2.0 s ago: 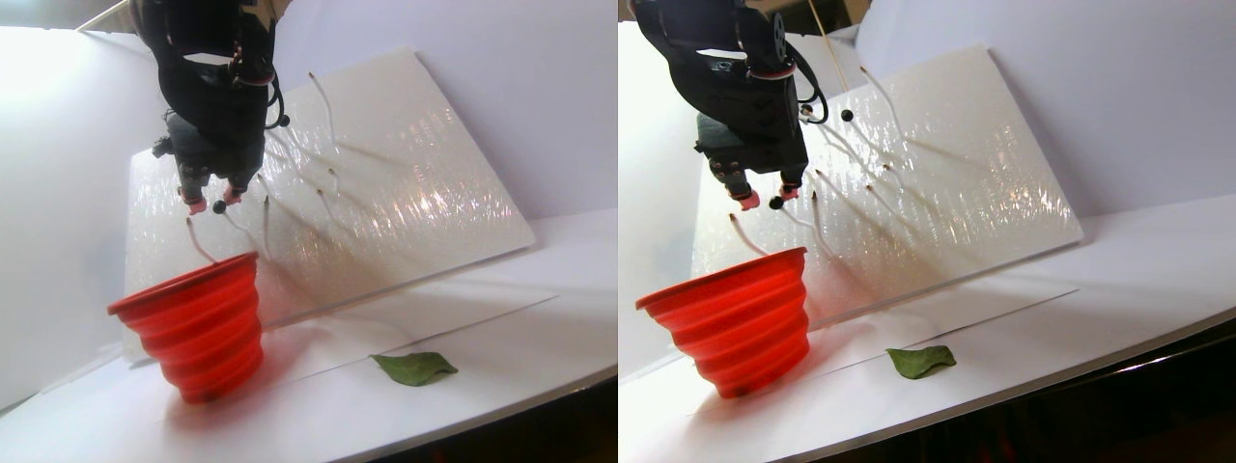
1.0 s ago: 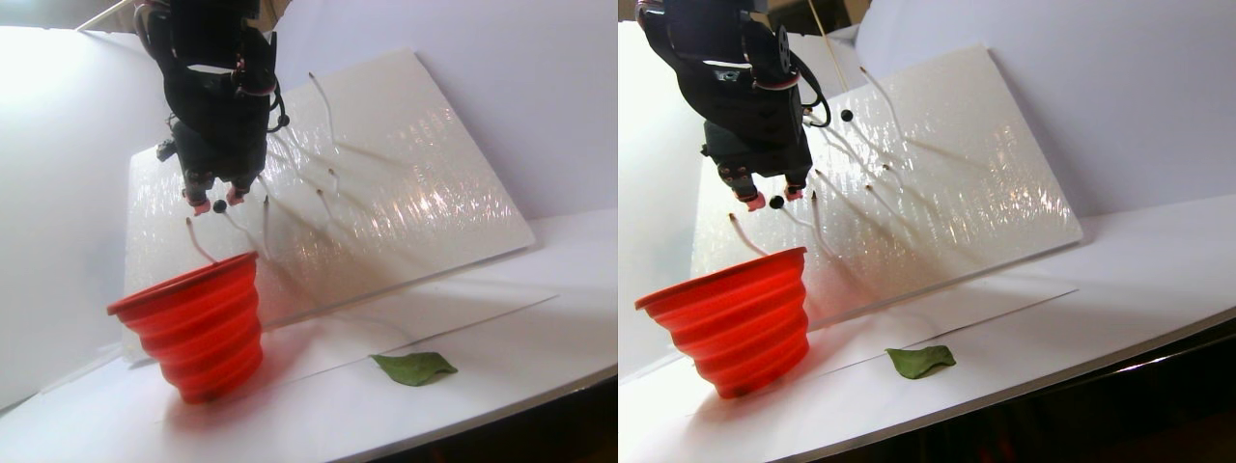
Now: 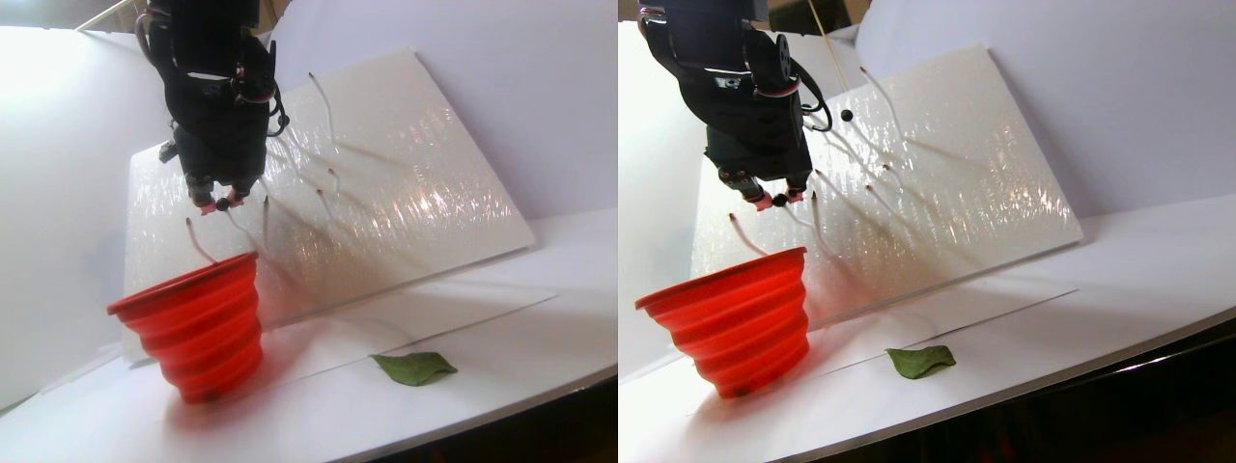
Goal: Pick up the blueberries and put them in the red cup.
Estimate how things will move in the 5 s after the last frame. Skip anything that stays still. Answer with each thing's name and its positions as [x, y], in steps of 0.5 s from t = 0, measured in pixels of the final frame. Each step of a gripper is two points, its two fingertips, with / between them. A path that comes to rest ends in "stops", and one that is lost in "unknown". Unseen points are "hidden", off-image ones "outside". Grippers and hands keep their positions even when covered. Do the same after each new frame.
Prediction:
blueberry: [222, 205] [222, 206] [222, 204] [221, 199] [219, 192] [217, 186] [208, 181] [195, 177] [193, 195] hidden hidden
black gripper with pink fingertips: [209, 206]/[234, 201] [209, 209]/[234, 203] [209, 207]/[234, 201] [207, 201]/[233, 195] [206, 195]/[232, 189] [204, 189]/[230, 184] [194, 184]/[223, 180] [180, 179]/[210, 177] [173, 199]/[210, 197] [162, 205]/[210, 203] [170, 183]/[216, 181]

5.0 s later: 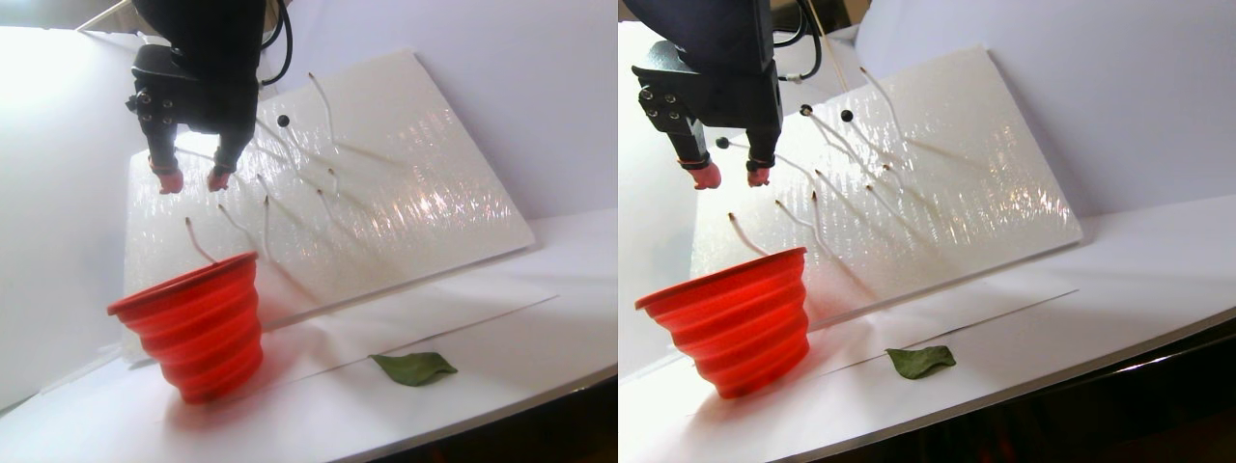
black gripper with pink fingertips: [170, 183]/[216, 181] [189, 150]/[234, 149] [197, 114]/[243, 114] [226, 115]/[272, 113] [257, 102]/[299, 96] [265, 89]/[303, 81] [261, 87]/[297, 83] [257, 94]/[292, 88] [259, 100]/[292, 95] [261, 108]/[292, 100] [263, 118]/[294, 110]

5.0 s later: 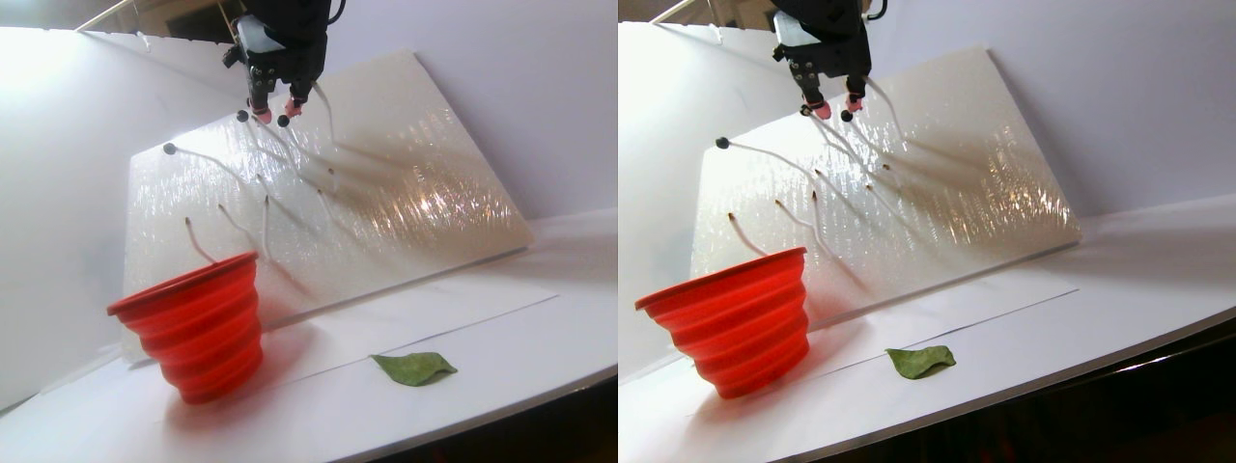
blueberry: [284, 120] [280, 121] [281, 122] [282, 121] [283, 120] [284, 120] [282, 118] [276, 108] [270, 98] [253, 88] [234, 80]
black gripper with pink fingertips: [263, 118]/[294, 110] [265, 125]/[294, 115] [267, 124]/[295, 116] [269, 123]/[296, 116] [271, 123]/[296, 116] [272, 123]/[296, 117] [270, 120]/[293, 114] [264, 110]/[288, 104] [259, 100]/[282, 95] [241, 89]/[267, 85] [220, 80]/[250, 78]

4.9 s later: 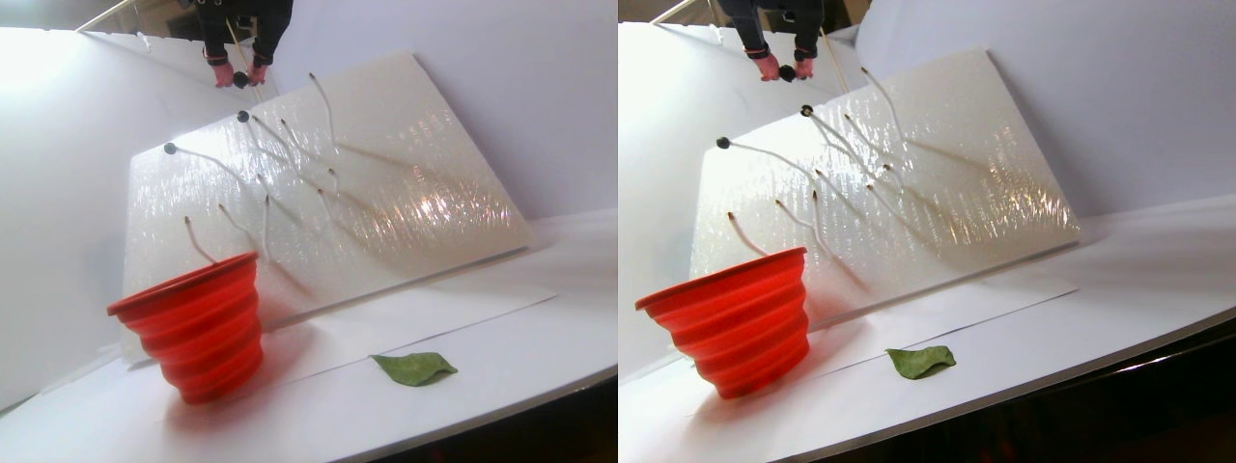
blueberry: [240, 79] [211, 84] [183, 90] [162, 129] [160, 156] hidden hidden hidden hidden hidden hidden
black gripper with pink fingertips: [226, 79]/[255, 77] [196, 83]/[229, 83] [166, 86]/[202, 89] [145, 127]/[181, 129] [143, 152]/[179, 154] [151, 145]/[191, 146] [162, 130]/[206, 131] [179, 116]/[225, 116] [206, 106]/[249, 105] [226, 95]/[265, 93] [233, 76]/[270, 74]

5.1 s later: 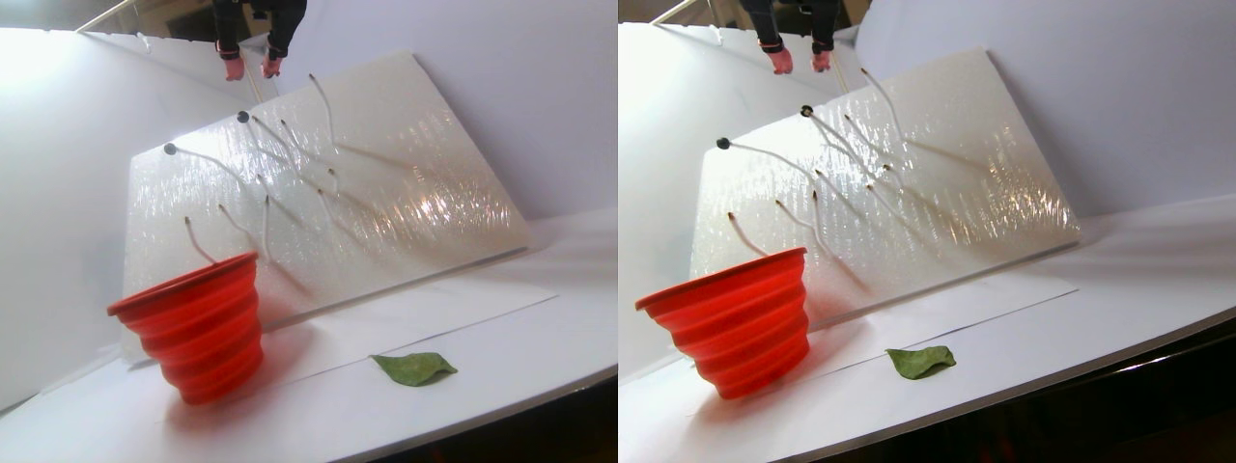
black gripper with pink fingertips: [234, 71]/[270, 69] [221, 85]/[257, 85] [224, 96]/[257, 94] [226, 103]/[259, 100] [227, 109]/[258, 107] [225, 116]/[256, 112] stops

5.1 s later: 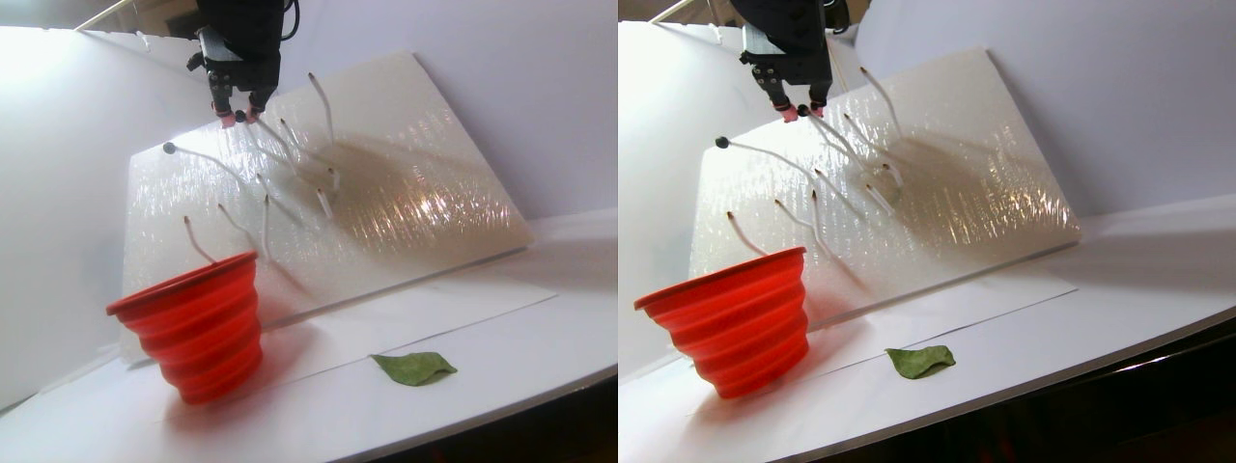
blueberry: [240, 116] [240, 98] [236, 98] [226, 106] [203, 104] [176, 116] [165, 142] [155, 169] [156, 214] hidden hidden
black gripper with pink fingertips: [228, 122]/[253, 116] [226, 106]/[251, 100] [224, 104]/[249, 100] [214, 112]/[241, 110] [187, 108]/[218, 108] [158, 118]/[191, 120] [146, 145]/[183, 145] [134, 172]/[175, 171] [130, 186]/[181, 184] [148, 180]/[199, 177] [160, 164]/[207, 162]

